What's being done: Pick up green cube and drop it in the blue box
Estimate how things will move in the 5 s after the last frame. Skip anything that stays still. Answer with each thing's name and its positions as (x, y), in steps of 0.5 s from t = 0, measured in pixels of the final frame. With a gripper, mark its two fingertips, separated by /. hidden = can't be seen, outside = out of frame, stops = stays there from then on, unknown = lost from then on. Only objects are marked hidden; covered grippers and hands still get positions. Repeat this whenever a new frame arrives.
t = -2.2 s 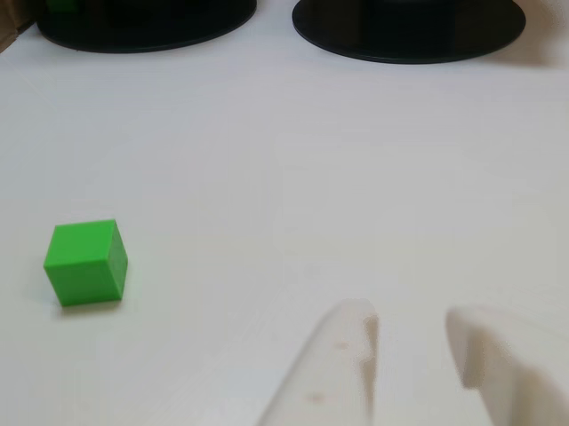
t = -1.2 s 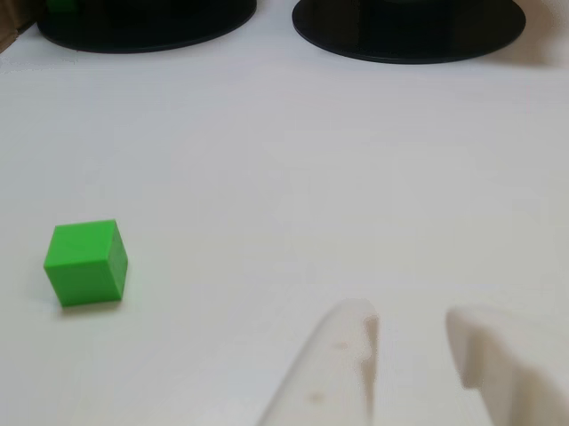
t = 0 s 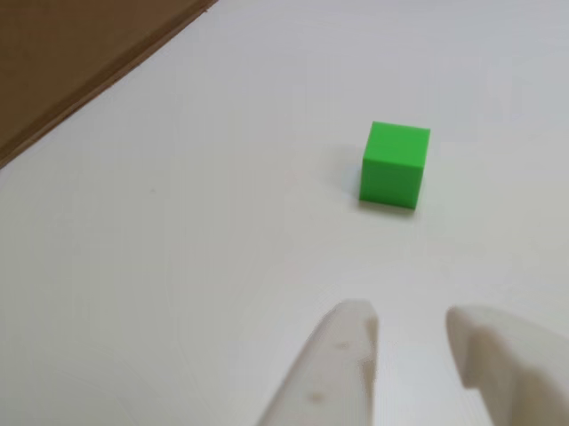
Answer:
green cube: (394, 166) (389, 255) (395, 326) (412, 336) (433, 309) (453, 288) (469, 292) (469, 292) (466, 291) (462, 290) (490, 346)
white robot gripper: (363, 306)/(454, 313) (363, 306)/(454, 313) (363, 306)/(454, 313) (363, 306)/(454, 313) (363, 306)/(454, 313) (363, 306)/(454, 313) (363, 306)/(454, 313) (363, 306)/(485, 311) (363, 306)/(523, 309) (363, 306)/(561, 307) (363, 306)/(567, 306)

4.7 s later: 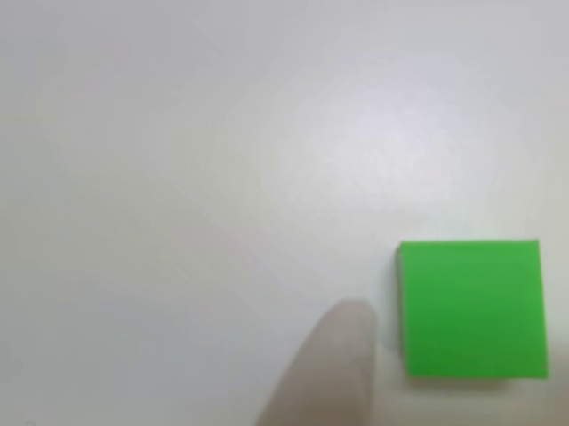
green cube: (471, 309) (503, 370) (525, 368) (525, 368) (525, 368) (478, 372) stops
white robot gripper: (363, 306)/(567, 306) (363, 306)/(567, 306) (363, 309)/(567, 306) (363, 309)/(567, 306) (363, 309)/(567, 306) (361, 308)/(540, 306) stops

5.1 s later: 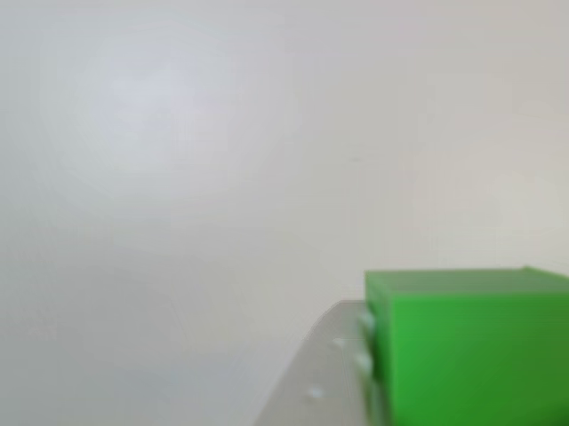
green cube: (480, 375) (480, 375) (480, 375) (480, 375) (480, 375) (480, 375) (477, 379) (415, 356) (314, 316) (296, 277) (299, 237)
white robot gripper: (361, 306)/(540, 306) (361, 306)/(540, 306) (361, 306)/(540, 306) (361, 306)/(540, 306) (361, 306)/(540, 306) (361, 306)/(540, 306) (361, 306)/(542, 306) (362, 306)/(551, 306) (363, 306)/(562, 305) stops

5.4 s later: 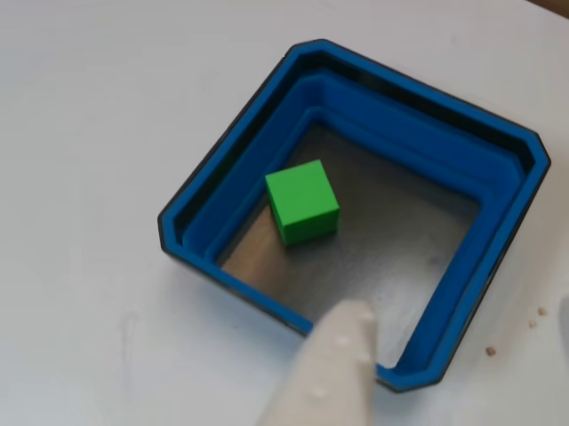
green cube: (302, 203) (304, 79) (314, 11) (363, 2) (442, 1) hidden hidden hidden hidden hidden hidden
white robot gripper: (363, 306)/(566, 304) (363, 306)/(566, 304) (363, 306)/(566, 304) (363, 306)/(566, 304) (363, 306)/(566, 304) (363, 306)/(566, 304) (363, 306)/(563, 305) (363, 306)/(525, 308) (363, 306)/(442, 314) stops

